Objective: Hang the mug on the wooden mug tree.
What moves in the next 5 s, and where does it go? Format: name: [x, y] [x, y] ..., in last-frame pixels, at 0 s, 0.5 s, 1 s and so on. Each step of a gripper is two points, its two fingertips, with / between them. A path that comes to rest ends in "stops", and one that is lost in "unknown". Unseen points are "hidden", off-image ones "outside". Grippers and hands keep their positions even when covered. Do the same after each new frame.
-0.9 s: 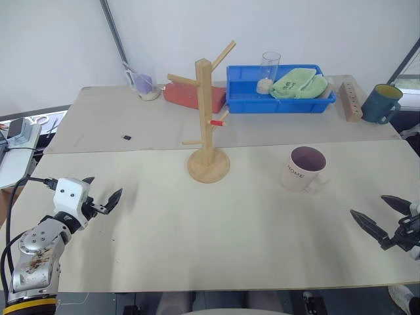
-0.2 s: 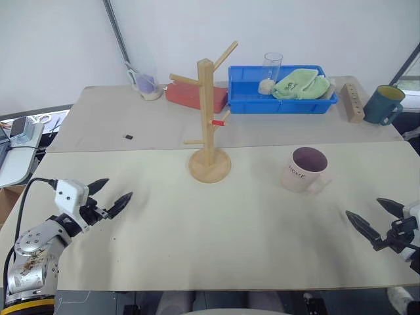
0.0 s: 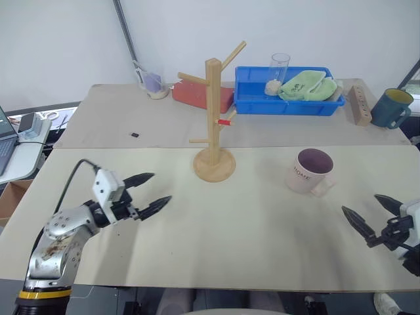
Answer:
pink HOME mug: [310, 171] [306, 171] [303, 169] [302, 169] [301, 170] [299, 176] [271, 157] [248, 153] [227, 149] [219, 149] [212, 149]
left gripper: [155, 174]/[172, 196] [204, 168]/[211, 203] [204, 169]/[211, 202] [203, 169]/[211, 201] [203, 169]/[211, 201] [202, 169]/[211, 200] [196, 162]/[206, 191] [191, 156]/[203, 185] [185, 149]/[197, 178] [180, 146]/[194, 174] [180, 143]/[195, 171]
right gripper: [342, 206]/[374, 195] [319, 199]/[352, 197] [316, 193]/[329, 203] [314, 191]/[324, 196] [311, 189]/[318, 189] [308, 190]/[314, 184] [279, 140]/[282, 133] [250, 128]/[251, 120] [226, 125]/[228, 117] [217, 125]/[218, 117] [212, 126]/[215, 101]

